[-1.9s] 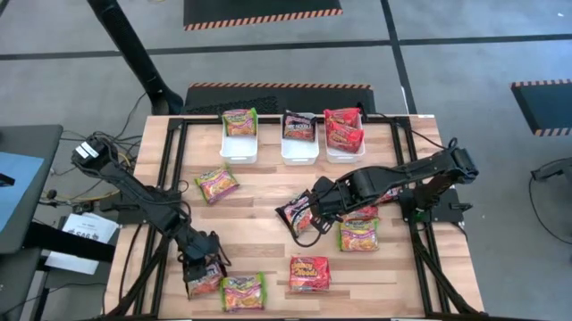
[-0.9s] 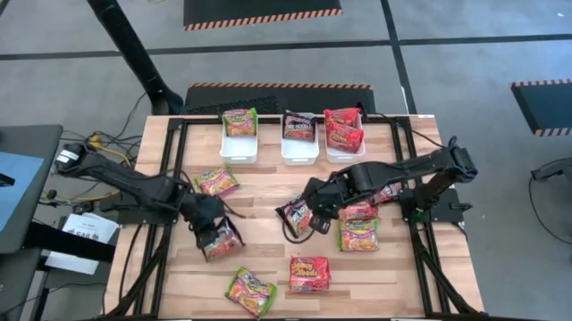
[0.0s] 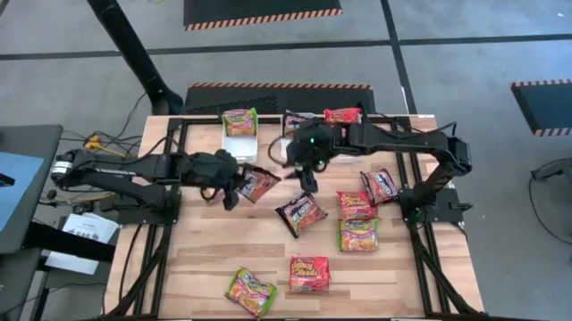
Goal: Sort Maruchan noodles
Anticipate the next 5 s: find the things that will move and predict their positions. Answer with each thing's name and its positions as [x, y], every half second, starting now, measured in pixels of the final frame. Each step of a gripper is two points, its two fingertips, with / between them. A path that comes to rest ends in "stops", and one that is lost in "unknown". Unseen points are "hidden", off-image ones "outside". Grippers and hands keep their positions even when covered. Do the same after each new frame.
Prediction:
black noodle packet: [256, 184] [271, 174] [276, 169] [277, 165] [278, 165] [278, 164] [286, 149] [304, 118] [309, 113] [299, 125] [296, 129]
robot's left gripper: [251, 180]/[251, 180] [264, 171]/[264, 171] [270, 167]/[270, 167] [272, 159]/[272, 159] [273, 158]/[273, 158] [273, 156]/[275, 161] [266, 143]/[269, 150] stops
robot's right gripper: [284, 179]/[283, 168] [275, 162]/[275, 151] [277, 162]/[276, 152] [278, 161]/[278, 151] [278, 157]/[278, 155] [278, 157]/[278, 156] [292, 143]/[292, 143] [316, 101]/[316, 101] [317, 106]/[317, 106] [311, 118]/[312, 118] [303, 124]/[303, 124]

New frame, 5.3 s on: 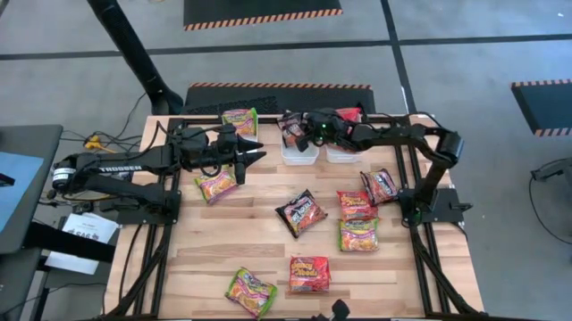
robot's left gripper: [263, 144]/[266, 151] [263, 145]/[266, 152] [263, 145]/[265, 152] [263, 145]/[265, 152] [262, 148]/[265, 155] [262, 147]/[265, 154] [260, 149]/[263, 156] [253, 150]/[256, 157] [253, 153]/[256, 159] [254, 162]/[255, 169] [252, 174]/[252, 181]
robot's right gripper: [299, 125]/[299, 125] [299, 130]/[304, 126] [303, 128]/[311, 122] [295, 142]/[301, 137] [295, 156]/[301, 150] [296, 144]/[303, 138] [295, 145]/[302, 139] [304, 134]/[310, 127] [316, 164]/[321, 157] [338, 216]/[345, 207] [347, 240]/[354, 228]

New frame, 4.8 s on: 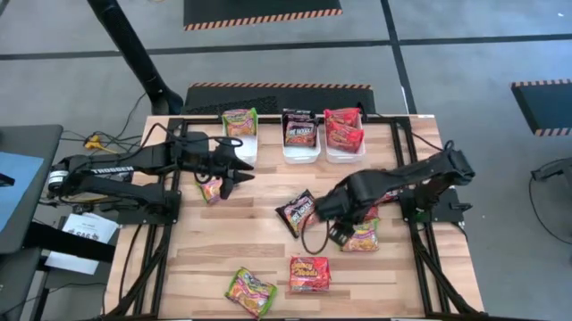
green and pink noodle packet: [358, 235] [359, 235] [359, 235] [362, 236] [362, 237] [346, 249] [319, 238] [303, 192] [301, 168] [300, 150] [302, 143]
robot's left gripper: [254, 169]/[254, 176] [250, 177]/[250, 183] [249, 177]/[250, 183] [249, 176]/[250, 183] [249, 175]/[250, 182] [246, 175]/[247, 181] [245, 176]/[248, 181] [246, 171]/[249, 176] [245, 157]/[253, 158] [266, 148]/[272, 147] [286, 141]/[291, 141]
robot's right gripper: [346, 232]/[355, 220] [356, 245]/[364, 234] [356, 244]/[365, 234] [358, 242]/[365, 235] [359, 242]/[359, 241] [344, 253]/[344, 253] [321, 239]/[321, 239] [307, 197]/[307, 196] [307, 170]/[307, 170] [306, 153]/[306, 152] [308, 145]/[308, 144]

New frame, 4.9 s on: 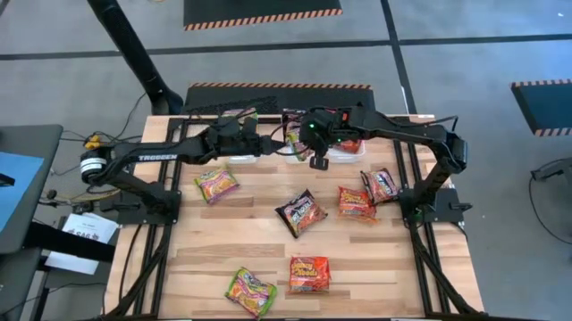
green and pink noodle packet: [301, 143] [304, 144] [304, 146] [303, 151] [301, 151] [299, 154] [293, 160] [277, 148] [256, 130] [241, 120] [242, 123]
robot's left gripper: [281, 143]/[286, 143] [296, 141]/[303, 142] [295, 144]/[301, 145] [295, 144]/[301, 146] [296, 151]/[302, 152] [299, 152]/[300, 153] [295, 157]/[295, 157] [276, 146]/[276, 146] [245, 123]/[245, 123] [231, 114]/[231, 114] [235, 120]/[235, 120]
robot's right gripper: [308, 145]/[308, 145] [313, 144]/[313, 144] [316, 148]/[316, 148] [311, 155]/[311, 155] [309, 154]/[309, 154] [310, 155]/[311, 154] [310, 159]/[312, 150] [312, 157]/[315, 145] [310, 152]/[313, 141] stops

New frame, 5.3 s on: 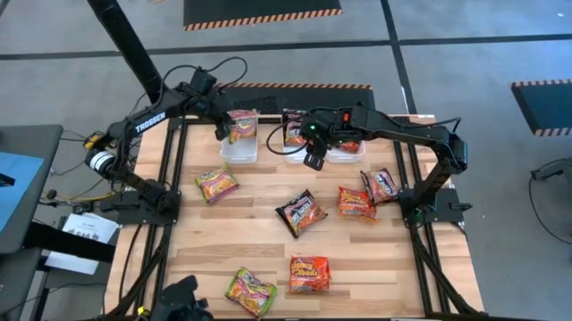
green and pink noodle packet: [242, 127] [240, 127] [239, 129] [239, 134] [239, 142] [239, 144] [239, 144] [239, 143] stops
robot's left gripper: [235, 122]/[235, 122] [232, 120]/[233, 122] [223, 119]/[227, 124] [223, 117]/[227, 122] [236, 121]/[238, 125] [242, 150]/[243, 155] [241, 149]/[242, 154] [240, 151]/[241, 156] [238, 151]/[240, 156] [242, 141]/[243, 147] [240, 148]/[242, 153]

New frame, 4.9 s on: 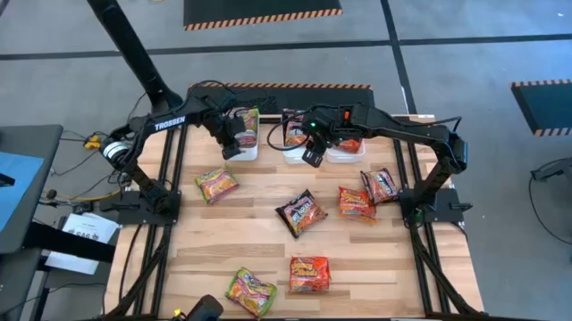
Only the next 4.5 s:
robot's left gripper: [239, 147]/[241, 152] [238, 146]/[239, 151] [241, 146]/[243, 151] [242, 150]/[243, 156] [243, 151]/[243, 152] [242, 150]/[242, 150] [248, 134]/[248, 134] [248, 135]/[250, 140] [245, 146]/[246, 152] [246, 150]/[247, 157]

